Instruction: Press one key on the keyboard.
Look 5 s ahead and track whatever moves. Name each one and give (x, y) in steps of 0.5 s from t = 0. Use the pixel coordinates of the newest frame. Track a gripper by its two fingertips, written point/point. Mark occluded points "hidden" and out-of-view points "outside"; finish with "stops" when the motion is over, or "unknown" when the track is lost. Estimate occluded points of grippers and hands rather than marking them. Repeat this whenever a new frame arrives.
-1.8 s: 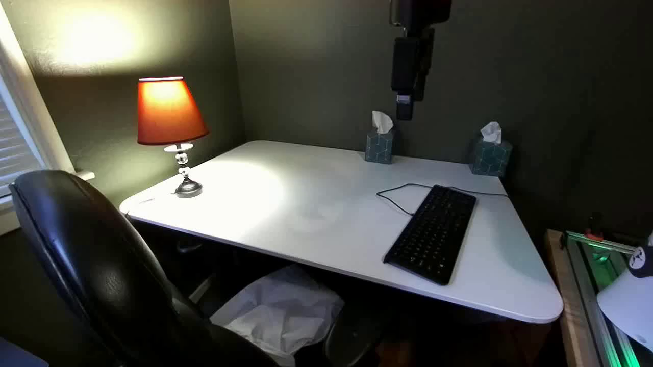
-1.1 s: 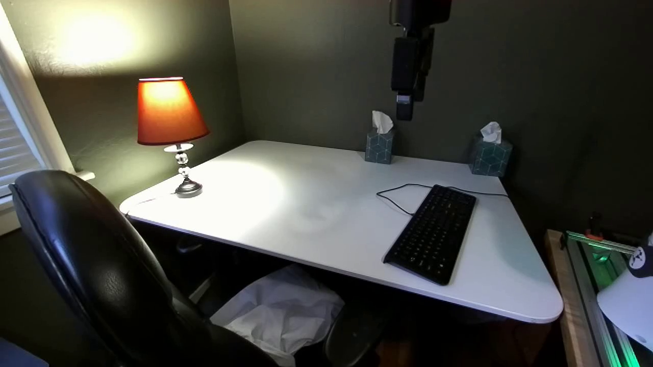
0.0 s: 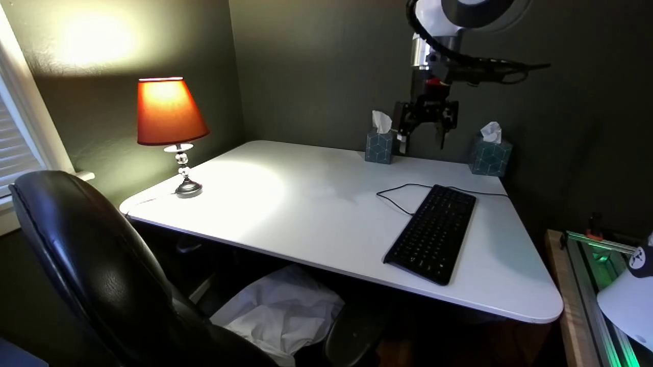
gripper: (437, 149)/(406, 153) (444, 167)/(411, 167) (447, 171)/(413, 170) (453, 184)/(417, 180) (457, 186)/(423, 179) (464, 188)/(432, 183) (471, 193)/(439, 190) (476, 203)/(457, 201) (466, 205)/(465, 205) stops

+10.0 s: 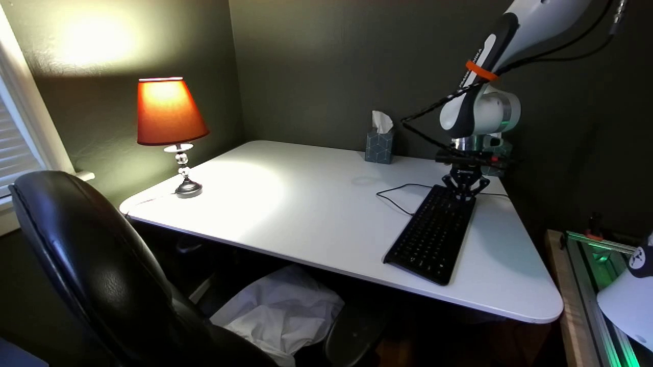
gripper: (463, 207)/(463, 207) (464, 208)/(464, 208) (468, 210)/(468, 210) (466, 209)/(466, 209) (466, 209)/(465, 209) (464, 209)/(464, 209) (464, 210)/(464, 210) (465, 209)/(465, 209) (466, 205)/(466, 205) (475, 196)/(459, 193) (488, 174)/(458, 173)

